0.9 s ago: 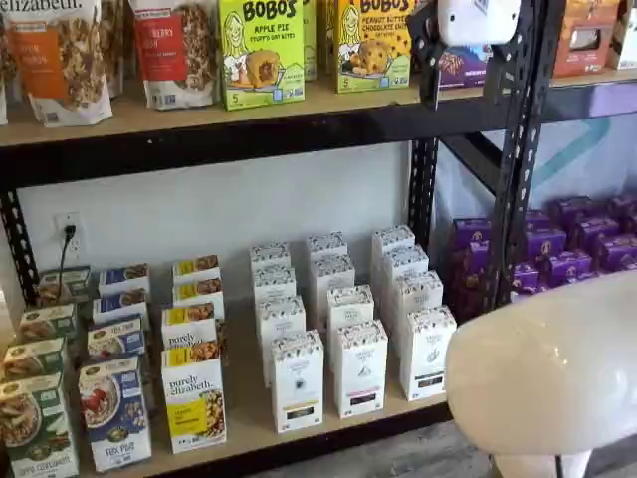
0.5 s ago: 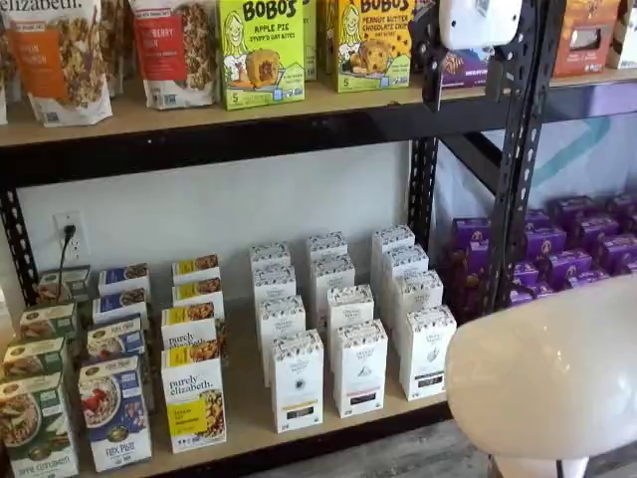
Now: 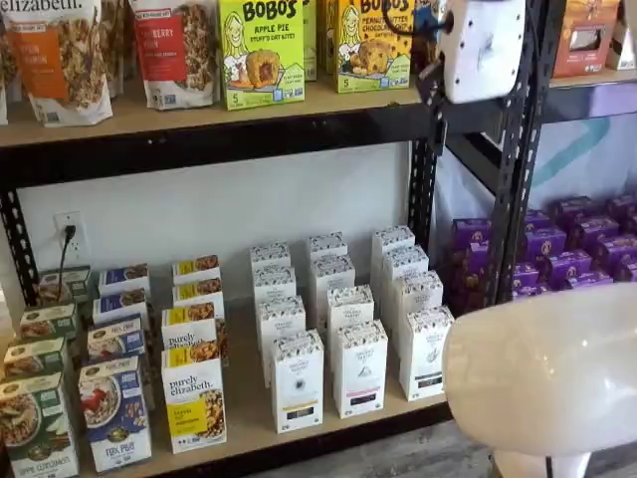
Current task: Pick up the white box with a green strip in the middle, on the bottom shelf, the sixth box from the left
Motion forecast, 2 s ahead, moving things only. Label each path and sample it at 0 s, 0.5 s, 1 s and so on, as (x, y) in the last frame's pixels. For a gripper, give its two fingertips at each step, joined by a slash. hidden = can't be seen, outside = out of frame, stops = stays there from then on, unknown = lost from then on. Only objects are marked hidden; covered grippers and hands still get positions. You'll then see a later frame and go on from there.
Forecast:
black two-finger gripper with white body: (439, 154)/(497, 145) (433, 224)/(489, 215) (428, 278)/(477, 269) (424, 308)/(470, 298) (408, 321)/(453, 311)

